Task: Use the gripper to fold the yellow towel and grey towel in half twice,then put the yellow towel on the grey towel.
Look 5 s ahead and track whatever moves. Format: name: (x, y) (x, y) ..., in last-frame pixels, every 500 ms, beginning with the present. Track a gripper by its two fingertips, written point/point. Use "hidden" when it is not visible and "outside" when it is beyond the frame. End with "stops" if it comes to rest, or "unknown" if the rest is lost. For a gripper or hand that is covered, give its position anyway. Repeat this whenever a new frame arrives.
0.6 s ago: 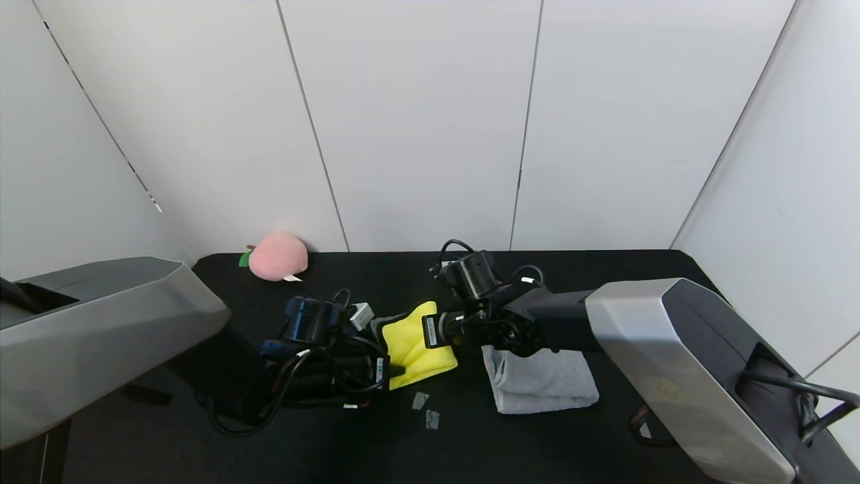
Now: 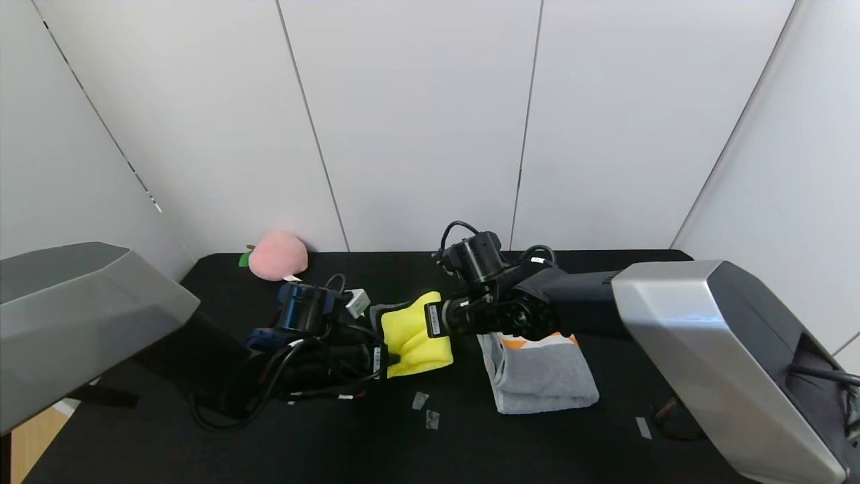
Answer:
yellow towel: (408, 336) (443, 326) (478, 316) (514, 319) (536, 330) (535, 344) (530, 350) stops
robot's left gripper: (389, 360)/(393, 360) (406, 345)/(411, 346) (449, 340)/(455, 341) (489, 340)/(495, 343) (507, 353)/(513, 356) (509, 365)/(515, 368) (492, 361)/(521, 374) (485, 353)/(532, 374) (476, 349)/(531, 374) (449, 344)/(510, 372) (418, 342)/(485, 373)
robot's right gripper: (437, 318)/(441, 318) (469, 298)/(473, 298) (511, 291)/(514, 291) (551, 299)/(555, 299) (571, 308)/(575, 308) (576, 323)/(580, 323) (563, 324)/(593, 325) (556, 322)/(599, 324) (555, 319)/(605, 321) (557, 317)/(611, 320) (576, 324)/(636, 325)

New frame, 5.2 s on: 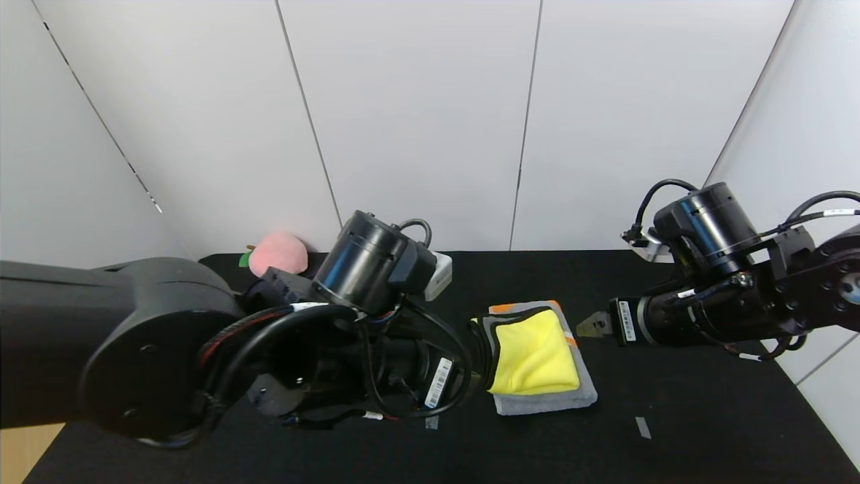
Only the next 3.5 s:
robot's left gripper: (406, 342)/(475, 375) (402, 342)/(471, 375) (197, 340)/(286, 380) outside/(108, 414) outside outside outside outside
robot's right gripper: (583, 330)/(646, 330) (584, 331)/(647, 331) (704, 378)/(784, 376) (817, 415)/outside outside outside outside outside

